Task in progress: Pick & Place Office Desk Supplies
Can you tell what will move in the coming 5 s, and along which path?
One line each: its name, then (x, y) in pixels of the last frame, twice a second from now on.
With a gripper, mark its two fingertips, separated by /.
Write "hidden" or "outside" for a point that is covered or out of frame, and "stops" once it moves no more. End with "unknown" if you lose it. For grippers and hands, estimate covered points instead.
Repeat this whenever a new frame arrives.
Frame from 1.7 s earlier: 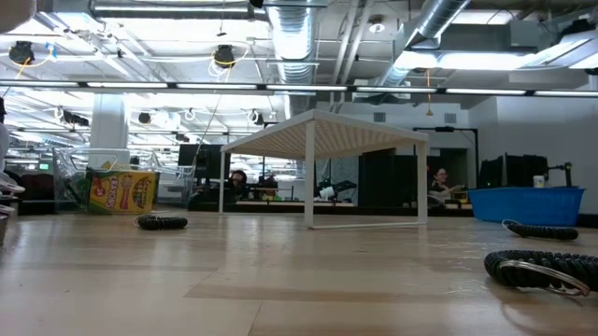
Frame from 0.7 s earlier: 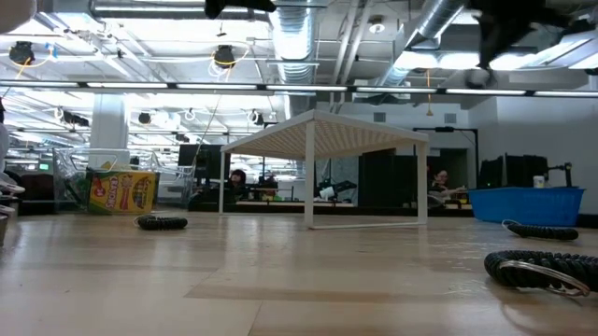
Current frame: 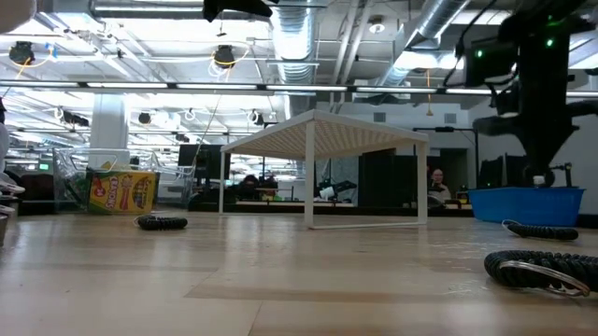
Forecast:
black coil keychain: (162, 223) (162, 223) (162, 223) (162, 223) (162, 223) (162, 223) (162, 223) (162, 223) (186, 182) (206, 148) hidden
robot's left gripper: (271, 13)/(277, 2) (271, 14)/(277, 2) (246, 36)/(250, 25) (232, 53)/(233, 40) (197, 90)/(198, 77) (187, 148)/(189, 140) (179, 198)/(174, 197) (171, 219)/(164, 220) (168, 220)/(167, 221) (232, 100)/(232, 100) outside
robot's right gripper: (535, 170)/(538, 170) (521, 174)/(535, 172) (469, 148)/(485, 153) (413, 50)/(418, 64) (378, 12)/(380, 28) outside outside outside outside outside outside

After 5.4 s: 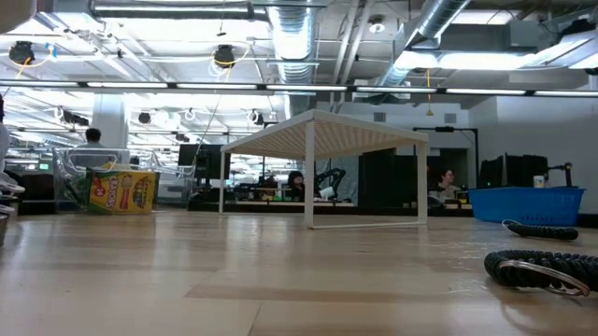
black coil keychain: hidden hidden hidden hidden hidden (477, 64) (515, 120) hidden hidden hidden hidden
robot's left gripper: outside outside outside outside outside outside outside outside outside (221, 43)/(221, 40) (66, 84)/(59, 69)
robot's right gripper: outside outside outside outside outside (462, 46)/(463, 46) (515, 116)/(517, 116) (530, 144)/(537, 144) (506, 140)/(527, 143) (455, 101)/(469, 112) (451, 93)/(464, 106)

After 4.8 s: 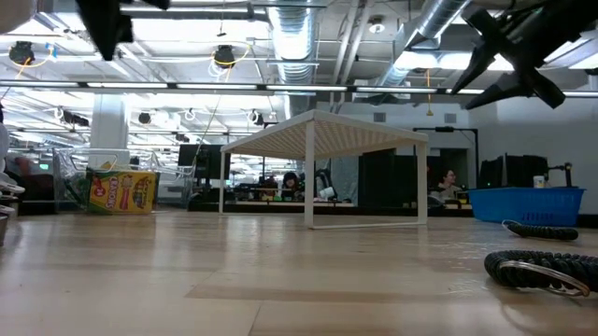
robot's left gripper: (108, 60)/(105, 50) (13, 137)/(2, 123) outside outside outside (134, 126)/(134, 126) (298, 32)/(298, 32) (357, 6)/(358, 5) (360, 5)/(360, 5) (359, 5)/(360, 4) (327, 4)/outside
robot's right gripper: (451, 94)/(465, 107) (449, 91)/(462, 105) (448, 92)/(462, 105) (448, 93)/(461, 106) (448, 93)/(461, 106) (439, 81)/(451, 95) (410, 11)/(413, 32) outside/(403, 5) outside/(378, 13) outside/(365, 4) (377, 4)/(377, 6)

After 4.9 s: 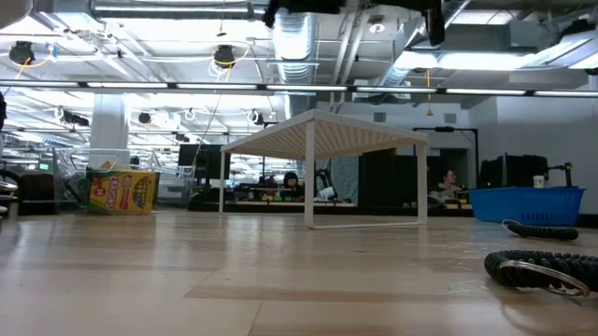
black coil keychain: hidden (441, 81) (475, 125) (509, 174) hidden hidden hidden hidden hidden hidden hidden
robot's left gripper: (339, 9)/(343, 4) outside outside outside outside (265, 5)/outside (287, 7)/outside (318, 22)/outside (398, 30)/outside (474, 137)/(481, 119) (505, 227)/(520, 230)
robot's right gripper: outside (421, 59)/(421, 60) (471, 126)/(472, 126) (506, 171)/(511, 172) (494, 164)/(512, 169) (453, 107)/(464, 120) (457, 28)/(457, 49) (493, 6)/(488, 46) outside/(509, 12) outside outside

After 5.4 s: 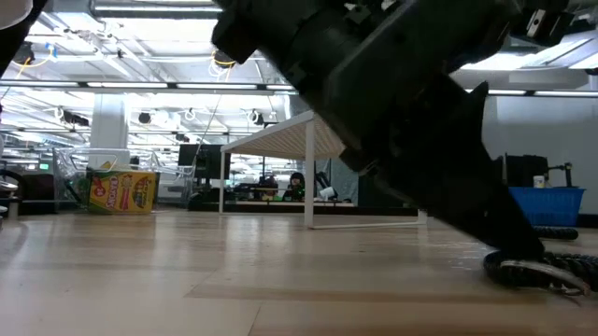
black coil keychain: (545, 272) (536, 266) (439, 106) (370, 7) hidden hidden hidden hidden hidden (490, 131) (509, 159)
robot's left gripper: (502, 236)/(520, 241) (481, 267)/(486, 268) (428, 111)/(428, 110) outside outside outside outside outside outside outside outside
robot's right gripper: outside outside outside outside outside outside outside outside (368, 17)/(369, 18) (475, 122)/(476, 122) (526, 164)/(527, 164)

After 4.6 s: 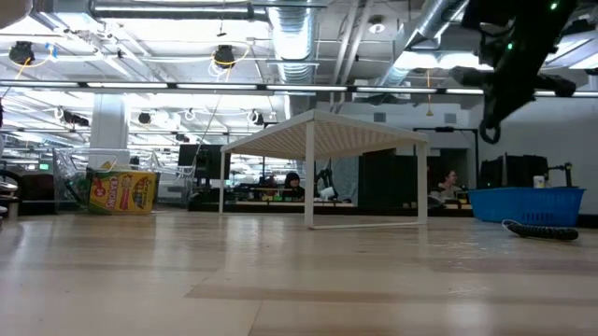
black coil keychain: (490, 131) (514, 167) hidden hidden hidden hidden hidden hidden hidden hidden hidden
black coil keychain: (542, 231) (542, 231) (542, 231) (542, 231) (542, 231) (542, 231) (533, 211) (511, 160) (490, 109) (513, 147) (516, 170)
robot's right gripper: (485, 128)/(486, 128) (532, 168)/(535, 168) (515, 167)/(526, 166) (470, 141)/(488, 151) (488, 154)/(507, 168) (515, 205)/(538, 214) (549, 238)/(571, 240) (526, 193)/(527, 193) (491, 103)/(491, 103) (527, 150)/(527, 150) (509, 159)/(509, 159)

